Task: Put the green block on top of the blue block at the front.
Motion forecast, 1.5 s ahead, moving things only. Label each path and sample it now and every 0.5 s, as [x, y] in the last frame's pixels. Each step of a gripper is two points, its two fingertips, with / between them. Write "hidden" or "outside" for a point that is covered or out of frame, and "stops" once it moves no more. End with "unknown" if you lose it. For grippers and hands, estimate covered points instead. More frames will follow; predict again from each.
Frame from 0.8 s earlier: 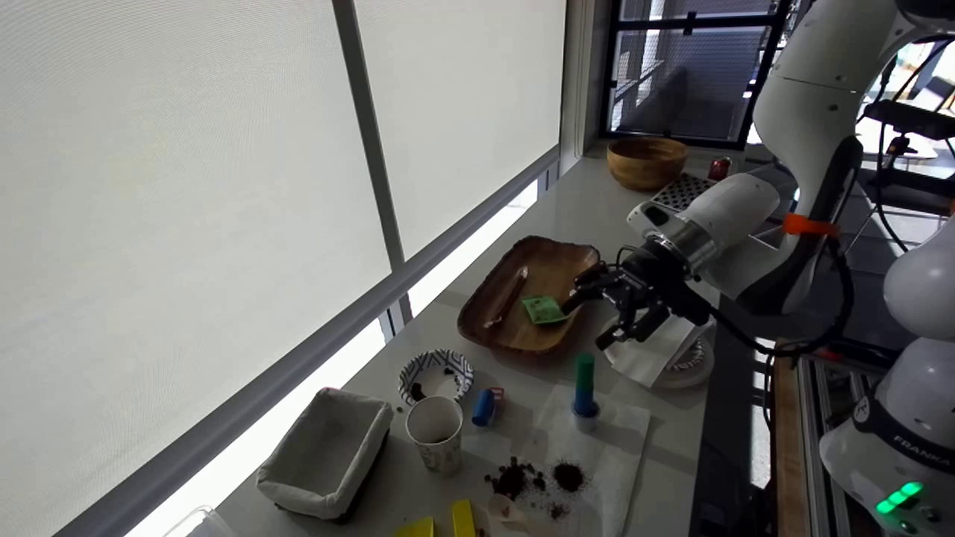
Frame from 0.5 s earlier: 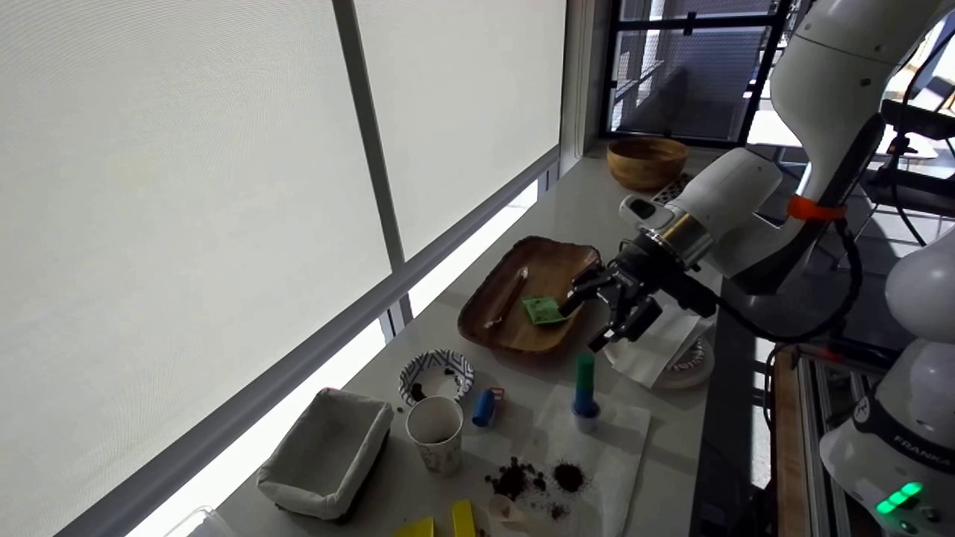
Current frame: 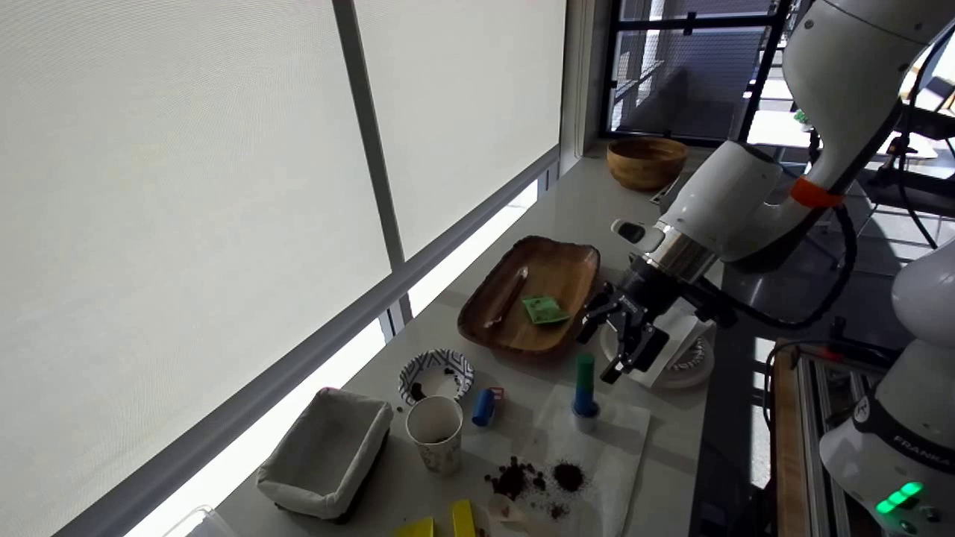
gripper: [580, 345]/[606, 382] [629, 359]/[663, 399] [618, 295]/[653, 332] [598, 275]/[630, 309]

